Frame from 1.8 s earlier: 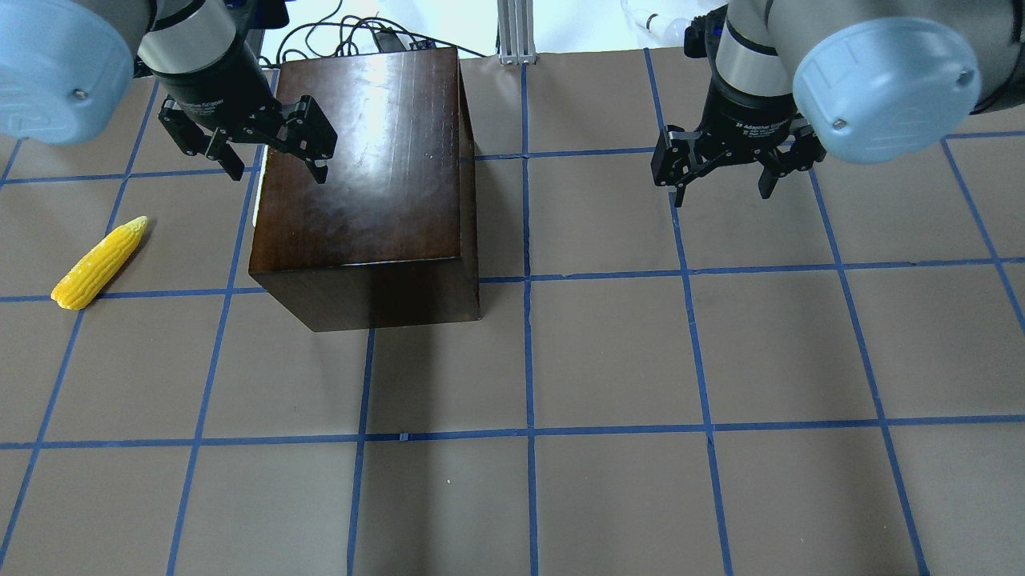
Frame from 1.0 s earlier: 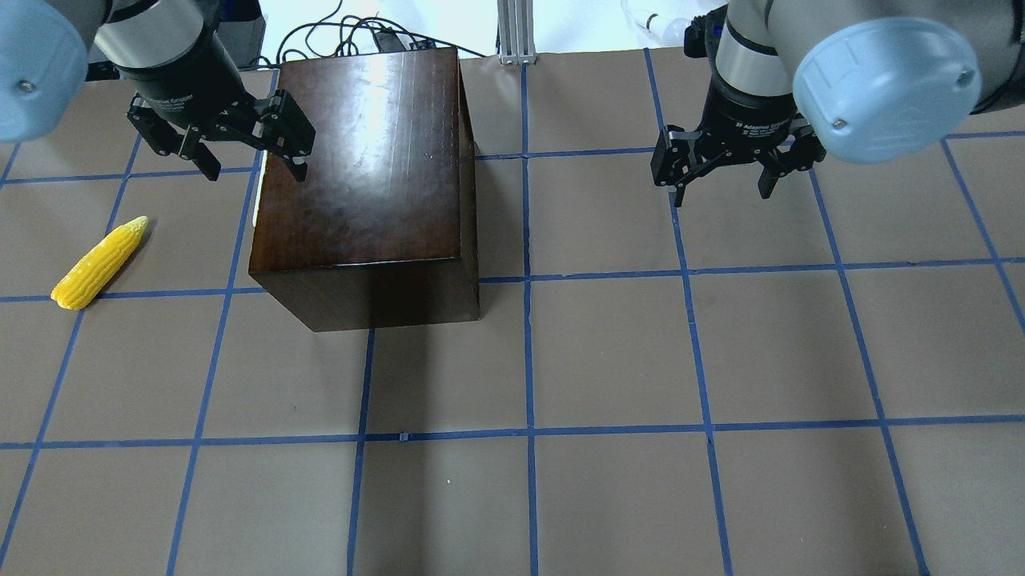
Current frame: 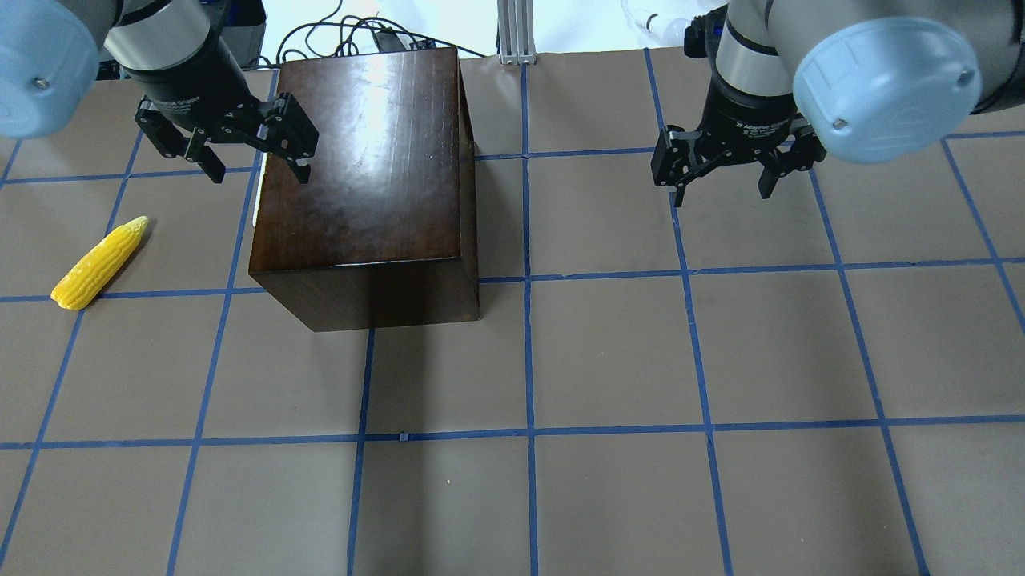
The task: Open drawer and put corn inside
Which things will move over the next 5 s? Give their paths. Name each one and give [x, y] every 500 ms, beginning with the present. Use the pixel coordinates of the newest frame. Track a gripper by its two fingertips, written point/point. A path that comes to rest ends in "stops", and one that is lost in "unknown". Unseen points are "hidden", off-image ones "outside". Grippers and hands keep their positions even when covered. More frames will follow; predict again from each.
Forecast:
robot's left gripper: [227, 177]/[305, 176] [199, 167]/[275, 159] [137, 164]/[208, 154] [130, 166]/[189, 156] [176, 174]/[222, 159] [204, 183]/[244, 166] [228, 188]/[265, 170] [240, 194]/[275, 177] [245, 203]/[280, 186] [244, 205]/[279, 188] [235, 203]/[270, 187]

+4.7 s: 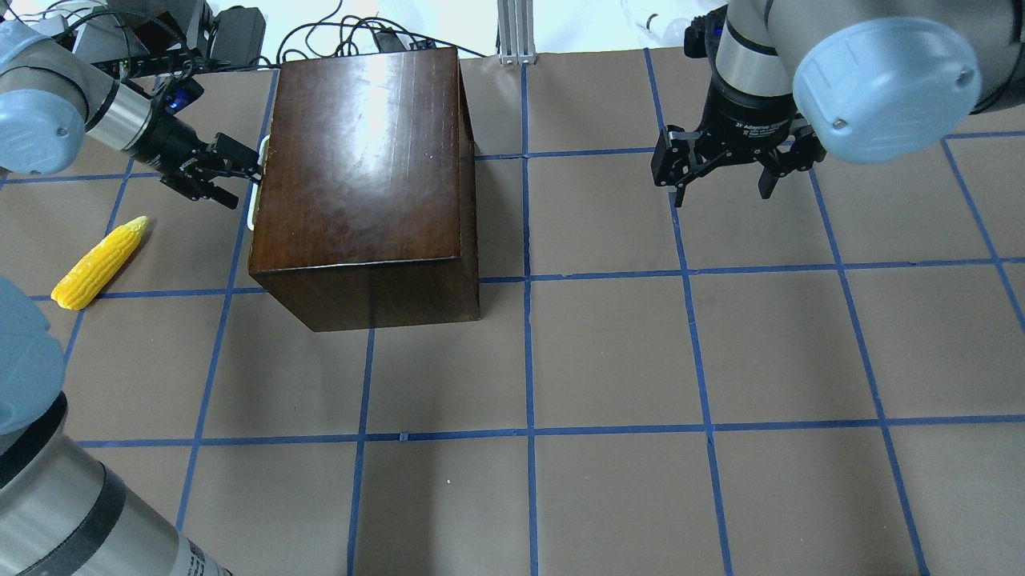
wooden drawer with white handle: [336, 186] [331, 186] [325, 186] [319, 186] [305, 187] [298, 189] [285, 190] [279, 192] [274, 193] [266, 196] [258, 198]
robot's left gripper: [240, 203]/[275, 187] [230, 205]/[266, 191] [224, 204]/[260, 192] [213, 199]/[249, 188] [199, 201]/[235, 192] [185, 201]/[222, 195] [172, 199]/[208, 193] [165, 201]/[201, 196] [155, 204]/[190, 201] [140, 209]/[176, 207] [120, 208]/[156, 209]

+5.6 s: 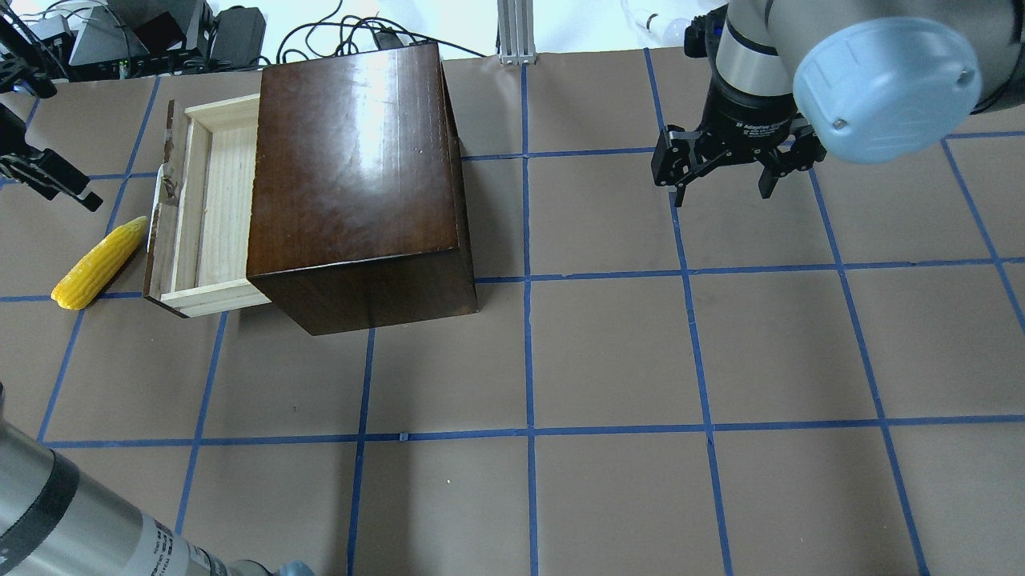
yellow corn cob: [99, 262] [99, 262] [99, 262] [98, 262] [96, 261] [87, 249] [63, 221] [56, 167] [99, 124] [165, 133] [204, 156]
robot's left gripper: [57, 196]/[97, 206] [42, 215]/[78, 235] [68, 237]/[99, 263] [71, 257]/[99, 283] [65, 271]/[87, 292] [60, 263]/[74, 275] [18, 220]/[35, 232] [10, 181]/[25, 185] [78, 154]/[96, 153] [166, 165]/[183, 159] [204, 195]/[220, 188]

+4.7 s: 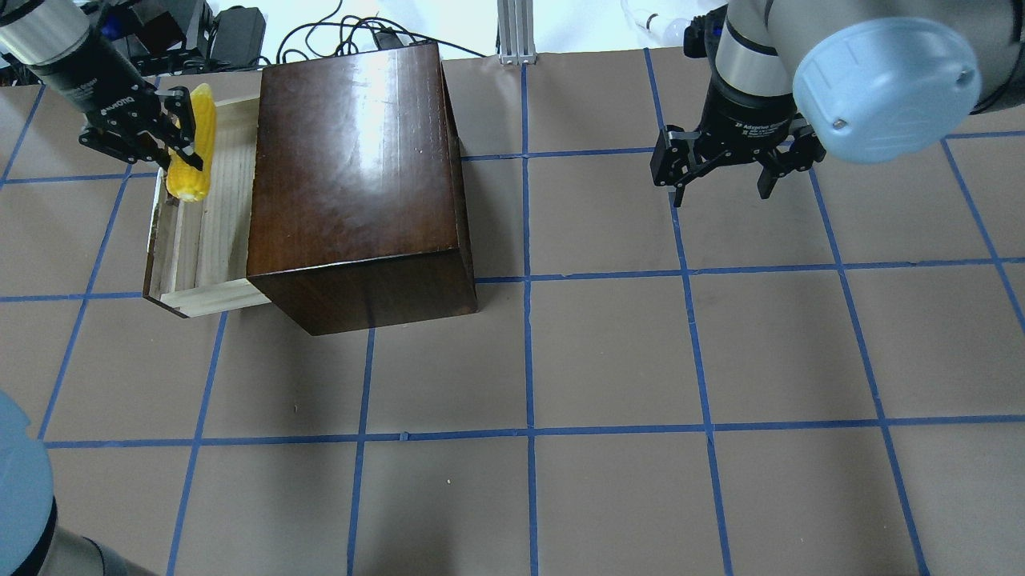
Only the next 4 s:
yellow corn cob: [192, 144] [214, 167] [226, 182] [232, 191] [232, 194] stops
robot's left gripper: [191, 182]/[208, 176] [210, 200]/[226, 193] [220, 209]/[236, 203] [195, 209]/[246, 189] [164, 187]/[224, 165] [143, 164]/[211, 145] [204, 154]/[276, 142] [250, 177]/[326, 170] [248, 198]/[326, 192]

